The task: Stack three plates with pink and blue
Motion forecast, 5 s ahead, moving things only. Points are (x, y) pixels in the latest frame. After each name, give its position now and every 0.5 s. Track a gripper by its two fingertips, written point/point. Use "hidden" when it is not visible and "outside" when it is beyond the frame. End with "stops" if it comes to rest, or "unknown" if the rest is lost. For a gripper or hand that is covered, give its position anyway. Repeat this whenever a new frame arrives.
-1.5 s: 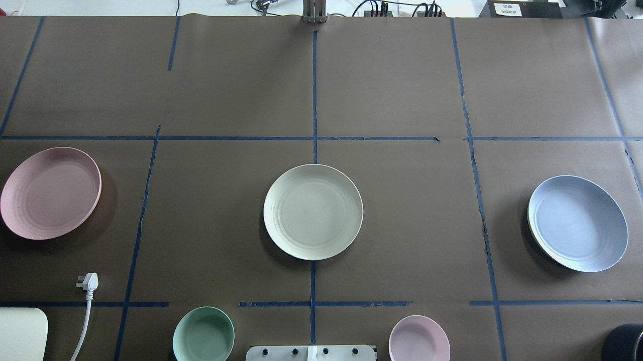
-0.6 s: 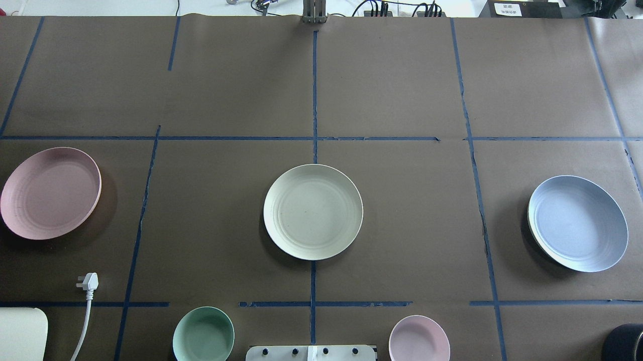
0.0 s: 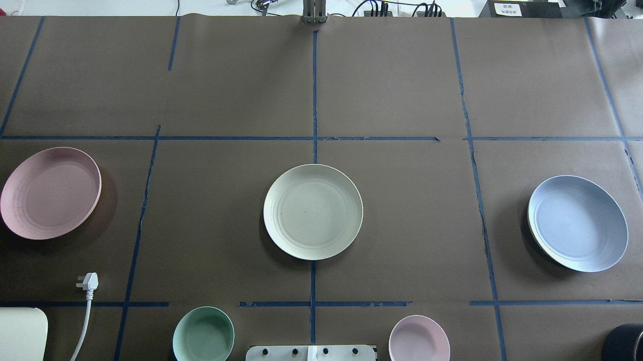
pink plate: (51, 193) (51, 193) (51, 193) (52, 193) (60, 196) (99, 181) (181, 167) (278, 193) (315, 215) stops
robot's left gripper: outside outside/(4, 185) outside/(15, 189) (3, 193)/(11, 193) (11, 197)/(13, 197) (48, 186)/(50, 186) (132, 176)/(133, 175) (234, 202)/(235, 202) (264, 222)/(266, 222) (236, 214)/(262, 207) (103, 179)/(141, 186)

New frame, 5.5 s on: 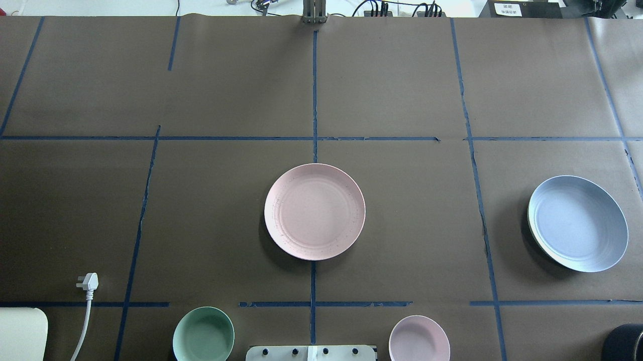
blue plate: (578, 224) (578, 224) (578, 224) (578, 224) (574, 224) (555, 216) (518, 205) (433, 204) (349, 204) (320, 205) (317, 208)
robot's right gripper: outside outside (642, 203)/outside (599, 211)/(628, 214) (598, 216)/(613, 218) (599, 221)/(601, 221) (563, 199)/(564, 200) (463, 186)/(465, 187) (384, 201)/(385, 201) (362, 217)/(365, 218) (358, 203)/(383, 211)

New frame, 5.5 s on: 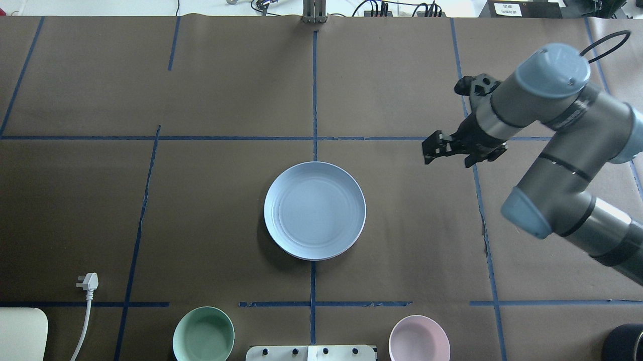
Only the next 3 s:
robot's right gripper: (429, 161)/(465, 164) (591, 155)/(625, 147) outside outside stops

